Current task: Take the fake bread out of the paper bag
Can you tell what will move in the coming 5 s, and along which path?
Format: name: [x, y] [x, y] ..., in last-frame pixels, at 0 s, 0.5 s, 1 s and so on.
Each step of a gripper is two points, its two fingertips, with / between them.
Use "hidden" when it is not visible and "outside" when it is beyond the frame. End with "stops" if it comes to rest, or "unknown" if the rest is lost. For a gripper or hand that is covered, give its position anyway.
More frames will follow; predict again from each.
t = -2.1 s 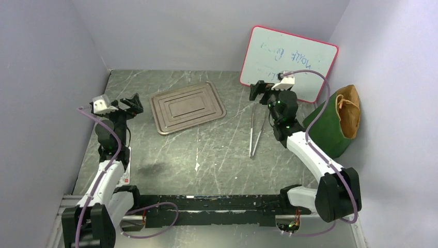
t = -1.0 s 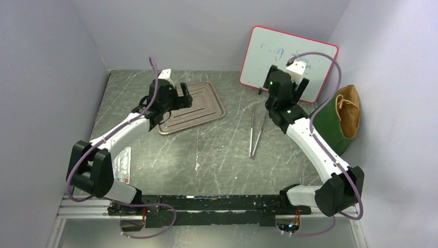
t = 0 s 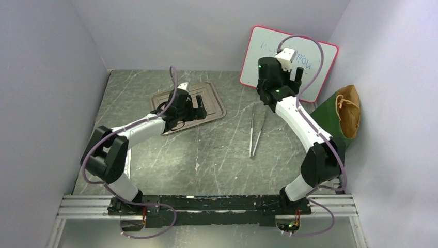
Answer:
green paper bag: [333, 122] [333, 122] [333, 122] [333, 122] [333, 122] [333, 122] [333, 122] [332, 123] [329, 125] [325, 121] [293, 105]
metal tray: [188, 108] [188, 108] [193, 108] [207, 117] [222, 132] [226, 136] stops
metal tongs: [257, 130] [257, 130] [257, 130] [257, 131] [262, 133] [266, 136] stops
robot's left gripper: [189, 115]/[207, 113] [189, 120]/[206, 118] [212, 120]/[227, 122] [231, 131]/[244, 135] [246, 144]/[256, 150] [250, 150]/[259, 155] [247, 150]/[259, 157] [237, 139]/[252, 145] [235, 121]/[252, 126] [231, 114]/[248, 118] [214, 105]/[233, 107]
robot's right gripper: [281, 75]/[301, 82] [300, 68]/[321, 78] [305, 68]/[326, 79] [313, 69]/[334, 80] [329, 76]/[348, 89] [336, 84]/[354, 96] [333, 94]/[351, 106] [329, 104]/[343, 114] [333, 107]/[334, 108] [335, 103]/[335, 104] [303, 75]/[304, 76]

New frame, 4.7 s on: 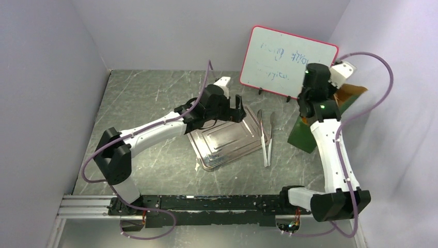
green paper bag: [324, 117] [266, 94] [219, 84] [188, 92] [167, 98] [165, 99] stops
robot's left gripper: [228, 110]/[246, 115] [200, 104]/[219, 102] [155, 99]/[171, 84] [127, 103]/[137, 84] [119, 107]/[128, 87] [117, 107]/[126, 86] [116, 94]/[130, 74] [132, 79]/[152, 67] [134, 87]/[154, 78] [137, 94]/[154, 88] [143, 98]/[157, 93]
robot's right gripper: [326, 90]/[327, 91] [265, 70]/[266, 70] [208, 52]/[209, 52] [168, 74]/[169, 74] [155, 84]/[159, 83] [144, 85]/[162, 81] [156, 83]/[177, 79] [193, 99]/[217, 96] [219, 104]/[242, 105] [228, 109]/[250, 112] [248, 113]/[269, 118]

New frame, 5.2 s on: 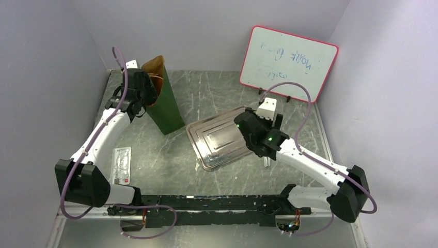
metal tray: [227, 138] [227, 138] [227, 138] [227, 138] [227, 138] [225, 133] [223, 126] [223, 121] stops
robot's left gripper: [144, 97]/[154, 93] [143, 91]/[144, 90] [145, 86]/[146, 86] [145, 85]/[147, 84] [146, 84]/[147, 83] [147, 84]/[148, 83] [147, 83]/[148, 83] [147, 83]/[148, 83] [147, 83]/[148, 83] [145, 82]/[146, 82] [141, 73]/[142, 73]
robot's right gripper: [254, 119]/[274, 123] [265, 131]/[283, 136] [262, 133]/[280, 137] [252, 123]/[271, 126] [231, 119]/[236, 119] [220, 112]/[225, 112] [227, 102]/[231, 103] [231, 98]/[236, 99] [229, 100]/[242, 102] [242, 104]/[258, 108] [257, 128]/[275, 133]

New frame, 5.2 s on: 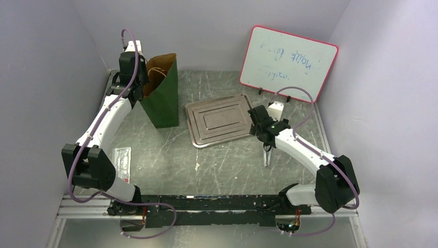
metal tongs: [266, 137] [266, 137] [267, 137] [268, 138] [269, 137] [270, 137] [271, 133] [272, 127] stops
robot's left gripper: [141, 73]/[143, 73] [136, 73]/[148, 71] [144, 78]/[147, 78] [146, 78]/[148, 78] [147, 79]/[148, 78] [145, 78]/[146, 78] [139, 71]/[141, 70] [144, 67]/[146, 67] [147, 72]/[154, 72] [142, 71]/[151, 69] [144, 75]/[153, 74]
robot's right gripper: [259, 130]/[278, 135] [262, 137]/[281, 143] [265, 140]/[284, 147] [265, 138]/[283, 145] [262, 139]/[279, 146] [266, 141]/[272, 144] [268, 137]/[273, 140] [269, 127]/[274, 130] stops

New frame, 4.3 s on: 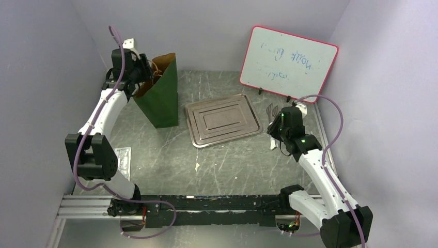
green paper bag: [157, 91] [157, 91] [156, 91] [157, 90] [158, 90] [151, 88] [149, 88] stops
metal tongs: [272, 125] [272, 125] [271, 125] [271, 125] [270, 123] [269, 123] [268, 125] [263, 125] [259, 125] [257, 125] [255, 126]
robot's left gripper: [145, 73]/[153, 71] [144, 73]/[153, 71] [145, 76]/[152, 75] [145, 78]/[146, 78] [137, 64]/[138, 64] [139, 59]/[144, 58] [139, 67]/[149, 65] [129, 69]/[142, 65] [120, 72]/[134, 68] [117, 76]/[130, 71] [123, 81]/[134, 77]
robot's right gripper: [270, 128]/[275, 130] [269, 128]/[275, 130] [269, 127]/[274, 130] [268, 126]/[273, 129] [267, 125]/[272, 128] [266, 124]/[271, 127] [264, 126]/[270, 129] [259, 128]/[265, 130] [255, 128]/[262, 130] [254, 126]/[260, 129] [251, 128]/[257, 131]

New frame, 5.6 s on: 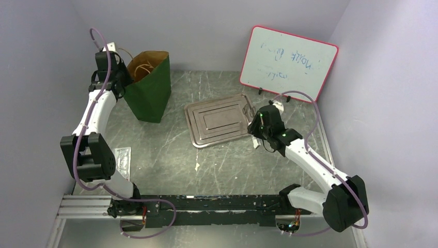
green paper bag: [147, 86] [147, 80] [173, 96] [171, 102] [168, 108] [166, 113] [165, 115] stops
metal tongs: [253, 125] [241, 127] [232, 128] [224, 135] [215, 143] [205, 150] [191, 153] [186, 149] [186, 147] [182, 147] [179, 149]
robot's left gripper: [130, 77]/[131, 76] [137, 63]/[138, 63] [172, 91]/[174, 91] [178, 106]/[180, 106] [173, 116]/[175, 116] [171, 117]/[172, 117] [170, 118]/[172, 118] [169, 122]/[170, 121] stops
robot's right gripper: [249, 128]/[255, 130] [237, 129]/[244, 131] [229, 131]/[236, 132] [218, 139]/[225, 138] [214, 144]/[221, 143] [202, 152]/[208, 150] [189, 158]/[195, 155] [187, 152]/[193, 151] [184, 149]/[190, 151] [179, 149]/[185, 152] [178, 153]/[185, 156]

